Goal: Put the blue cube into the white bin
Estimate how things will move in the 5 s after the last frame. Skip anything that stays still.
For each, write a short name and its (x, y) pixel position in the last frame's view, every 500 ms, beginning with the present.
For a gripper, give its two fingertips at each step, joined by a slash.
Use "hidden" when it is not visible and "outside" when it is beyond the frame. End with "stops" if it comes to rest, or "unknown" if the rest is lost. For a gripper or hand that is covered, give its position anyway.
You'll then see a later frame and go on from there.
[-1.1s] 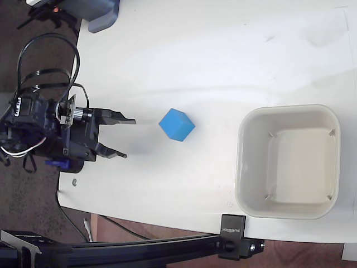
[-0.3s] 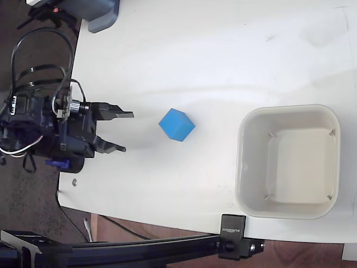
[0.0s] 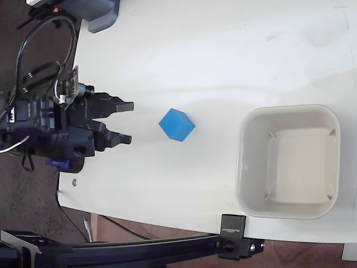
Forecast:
blue cube: (177, 125) (177, 125) (177, 125) (177, 125) (177, 125) (178, 125) (184, 127) (203, 131) (256, 157) (307, 179) (315, 165)
black robot gripper: (133, 106)/(131, 140) (156, 109)/(163, 137) (158, 109)/(172, 136) (163, 109)/(177, 135) (167, 109)/(182, 135) (171, 111)/(186, 135) (179, 115)/(191, 138) (204, 112)/(205, 148) (240, 132)/(233, 179) (257, 150)/(245, 202) (184, 129)/(173, 171)

